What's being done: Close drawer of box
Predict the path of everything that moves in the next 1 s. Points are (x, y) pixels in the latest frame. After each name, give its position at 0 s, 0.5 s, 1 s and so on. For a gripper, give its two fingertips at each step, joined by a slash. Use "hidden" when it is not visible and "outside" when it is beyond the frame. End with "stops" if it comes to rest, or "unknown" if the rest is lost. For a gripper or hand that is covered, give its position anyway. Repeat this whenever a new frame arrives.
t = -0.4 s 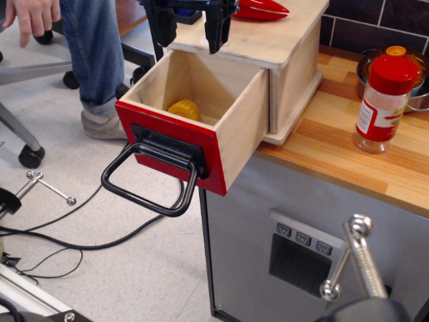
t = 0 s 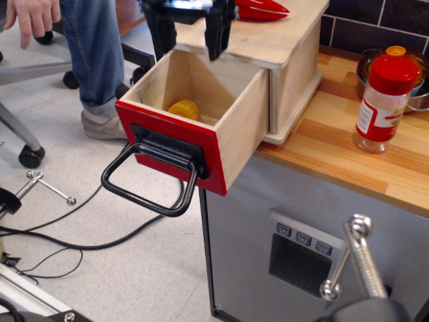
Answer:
black robot gripper: (165, 52)/(214, 60) (127, 98)/(176, 109) (104, 130)/(152, 144)

